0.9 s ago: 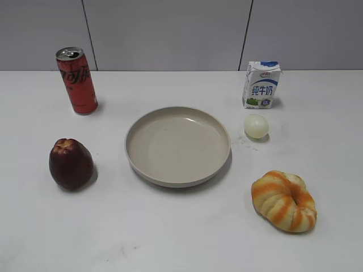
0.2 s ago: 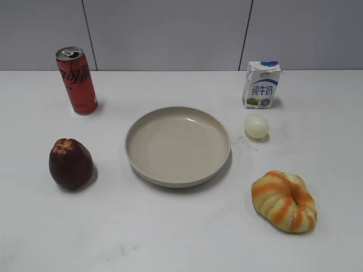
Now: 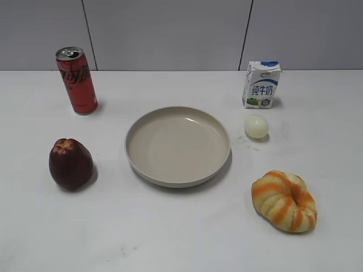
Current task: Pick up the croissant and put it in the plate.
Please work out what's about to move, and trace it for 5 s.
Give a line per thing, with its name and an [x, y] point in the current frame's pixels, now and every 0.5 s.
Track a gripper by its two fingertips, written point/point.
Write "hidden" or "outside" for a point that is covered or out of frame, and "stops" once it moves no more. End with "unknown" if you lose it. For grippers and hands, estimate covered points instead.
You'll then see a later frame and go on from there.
orange-striped croissant: [284, 201] [284, 201] [285, 202] [286, 192] [246, 129] [182, 127] [176, 149] stops
robot's right gripper: outside [300, 156]/[334, 157] [260, 194]/[292, 193] [268, 195]/[279, 194] [229, 107]/[237, 104] [168, 133]/[176, 131] [157, 142]/[182, 133] [213, 72]/[240, 69] [342, 35]/outside outside outside

